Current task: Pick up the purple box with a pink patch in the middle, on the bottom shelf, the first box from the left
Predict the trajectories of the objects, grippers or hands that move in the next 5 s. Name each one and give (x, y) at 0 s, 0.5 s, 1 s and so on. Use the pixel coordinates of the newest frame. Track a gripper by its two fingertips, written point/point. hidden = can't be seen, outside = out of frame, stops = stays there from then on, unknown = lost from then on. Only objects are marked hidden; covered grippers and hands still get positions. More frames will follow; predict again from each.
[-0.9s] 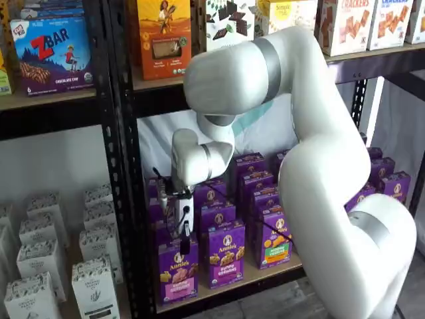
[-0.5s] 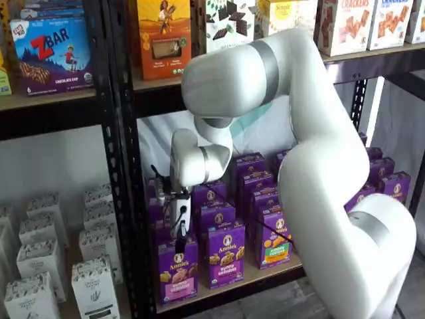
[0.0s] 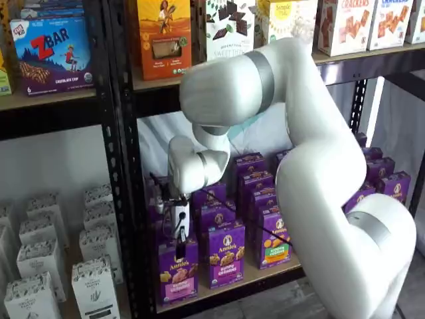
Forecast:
purple box with pink patch: (178, 271) (178, 271) (178, 271) (178, 271) (178, 271) (178, 271) (179, 272) (180, 273) (182, 274) (186, 275) (193, 276)
robot gripper: (181, 258)/(178, 243) (182, 262)/(179, 247) (181, 266)/(179, 251) (182, 268)/(179, 253) (182, 269)/(179, 255) (182, 269)/(179, 257) (182, 269)/(180, 259) (183, 269)/(181, 259) (184, 269)/(182, 259) (189, 268)/(187, 258) (196, 266)/(193, 257)

